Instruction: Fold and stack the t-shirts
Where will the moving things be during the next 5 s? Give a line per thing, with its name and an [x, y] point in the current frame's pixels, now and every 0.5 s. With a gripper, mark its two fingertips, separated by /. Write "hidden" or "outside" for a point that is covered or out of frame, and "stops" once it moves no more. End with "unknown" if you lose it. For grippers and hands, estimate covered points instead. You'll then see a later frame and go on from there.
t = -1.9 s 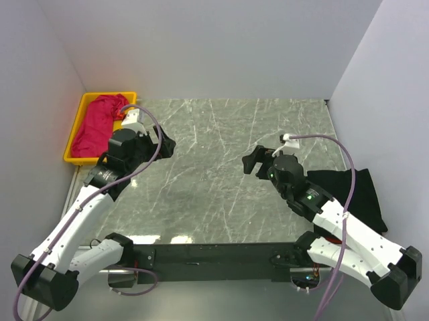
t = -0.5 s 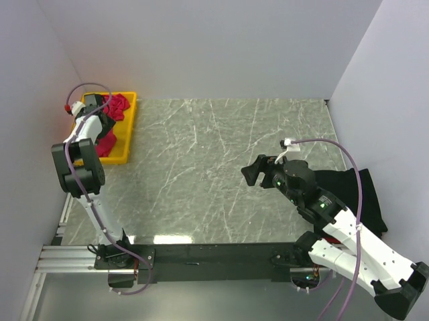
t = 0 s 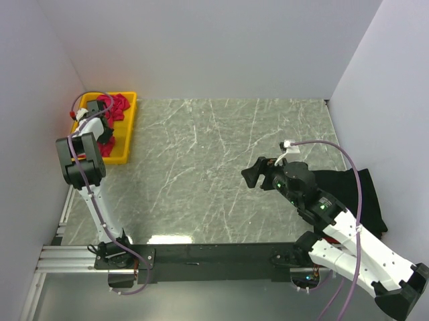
red t-shirt: [99, 126] [101, 123] [149, 100] [183, 122] [189, 181] [189, 181] [189, 181] [189, 181] [189, 181] [200, 161] [239, 159]
robot's left gripper: [106, 142]/[106, 142] [98, 118]/[98, 118] [128, 45]/[128, 45] [147, 46]/[147, 46] [151, 155]/[160, 146] [155, 178]/[162, 173] [145, 188]/[152, 181] [144, 190]/[151, 183] [150, 186]/[150, 186] [147, 147]/[147, 147] [127, 124]/[127, 124]
robot's right gripper: [243, 171]/[261, 170] [243, 171]/[261, 170] [244, 164]/[262, 163] [247, 155]/[266, 155] [232, 170]/[249, 170] [216, 187]/[228, 186] [208, 206]/[220, 204] [208, 213]/[219, 211] [210, 212]/[210, 212] [244, 156]/[244, 156] [292, 119]/[292, 119]

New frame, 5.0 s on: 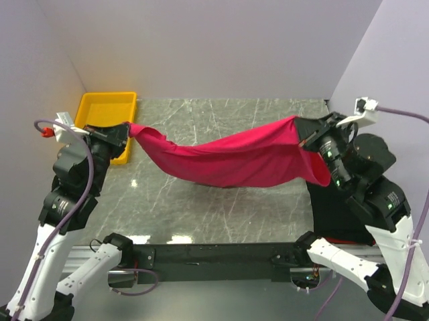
red t-shirt: [241, 159] [221, 127] [200, 96] [198, 123] [194, 128] stops
robot's left gripper: [127, 123]/[127, 123] [127, 55]/[127, 55] [112, 92]/[112, 92] [142, 189]/[146, 180] [139, 183]/[143, 174] [145, 175]/[149, 168] [145, 180]/[150, 173] [149, 179]/[153, 174] [151, 171]/[151, 171] [150, 168]/[150, 168] [150, 165]/[150, 165]
robot's right gripper: [293, 116]/[293, 116] [288, 51]/[288, 51] [288, 89]/[288, 89] [269, 178]/[278, 184] [270, 149]/[279, 155] [268, 142]/[276, 148] [267, 144]/[273, 149] [267, 146]/[271, 149] [269, 146]/[269, 146] [268, 145]/[273, 148] [264, 148]/[269, 151]

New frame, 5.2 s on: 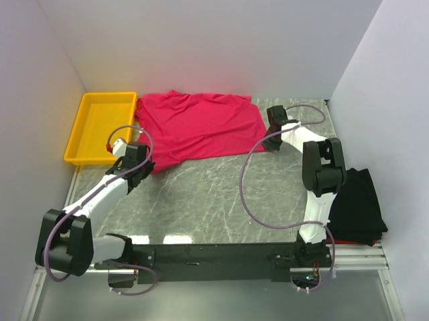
red t-shirt: [194, 129] [194, 129] [194, 129] [194, 129] [194, 131] [193, 135] [192, 136] [192, 136] [192, 136] [192, 136] [201, 142]
robot's left gripper: [149, 165]/[149, 165] [147, 163]/[147, 163] [145, 168]/[145, 168] [145, 169]/[145, 169] [146, 169]/[146, 169] [147, 184]/[147, 184] [148, 189]/[148, 189] [148, 188]/[148, 188] [147, 185]/[147, 185] [147, 179]/[147, 179] [146, 181]/[146, 181]
robot's right gripper: [266, 149]/[267, 149] [267, 152]/[267, 152] [266, 152]/[272, 155] [266, 150]/[272, 154] [269, 152]/[269, 152] [277, 168]/[277, 168] [271, 155]/[276, 158] [262, 149]/[270, 153] [263, 152]/[270, 155] [266, 154]/[266, 154] [286, 165]/[286, 165]

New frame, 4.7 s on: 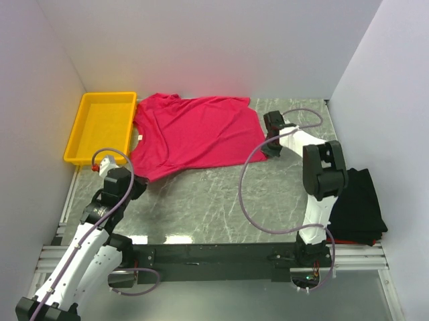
red t-shirt: [192, 136] [206, 146] [205, 143] [204, 140] [204, 139] stops
robot's left gripper: [147, 179]/[147, 179] [147, 184]/[147, 184] [152, 173]/[152, 173] [163, 142]/[163, 142] [160, 131]/[160, 131] [152, 130]/[152, 130] [152, 132]/[152, 132] [151, 128]/[152, 126] [154, 152]/[160, 146] [153, 171]/[159, 164] [148, 175]/[155, 166]
robot's right gripper: [268, 156]/[268, 156] [285, 170]/[285, 170] [283, 165]/[283, 165] [277, 146]/[277, 146] [277, 146]/[277, 146] [279, 141]/[279, 141] [276, 142]/[276, 142] [275, 137]/[276, 138] [279, 145]/[283, 148] [277, 151]/[282, 154] [276, 153]/[280, 156]

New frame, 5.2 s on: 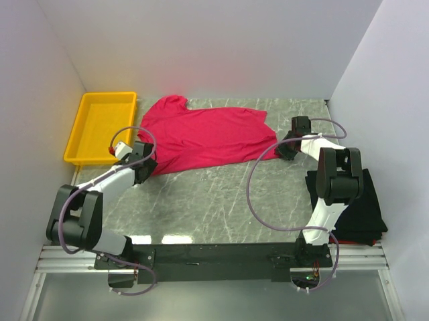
red t-shirt: [204, 137] [204, 138] [209, 146] [214, 153] stops
robot's left gripper: [145, 174]/[151, 165] [143, 163]/[143, 163] [140, 167]/[140, 167] [142, 183]/[143, 182] [141, 155]/[149, 147] [160, 159]/[166, 154] [161, 160]/[168, 154] [158, 161]/[165, 156] [152, 159]/[159, 154] [155, 157]/[156, 156] [155, 155]/[155, 155]
robot's right gripper: [276, 153]/[279, 156] [279, 154]/[279, 154] [287, 167]/[287, 167] [287, 186]/[287, 186] [279, 159]/[287, 164] [280, 161]/[286, 163] [278, 165]/[284, 168] [279, 166]/[279, 167] stops

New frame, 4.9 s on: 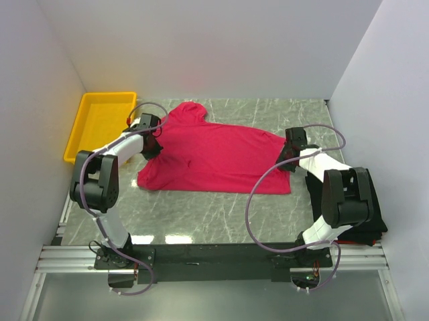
robot's left gripper: [155, 156]/[155, 156] [155, 153]/[155, 153] [151, 147]/[151, 147] [150, 151]/[154, 148] [153, 158]/[156, 156] [153, 152]/[153, 152] [150, 150]/[150, 150] [150, 154]/[150, 154] [147, 153]/[153, 148] [167, 173]/[169, 172] [161, 172]/[162, 172]
robot's right gripper: [279, 168]/[279, 168] [281, 167]/[281, 167] [285, 167]/[285, 167] [287, 165]/[287, 165] [285, 165]/[285, 165] [286, 165]/[286, 165] [289, 165]/[289, 165] [289, 165]/[289, 165] [282, 160]/[289, 166] [258, 167]/[265, 170] [265, 175]/[271, 179]

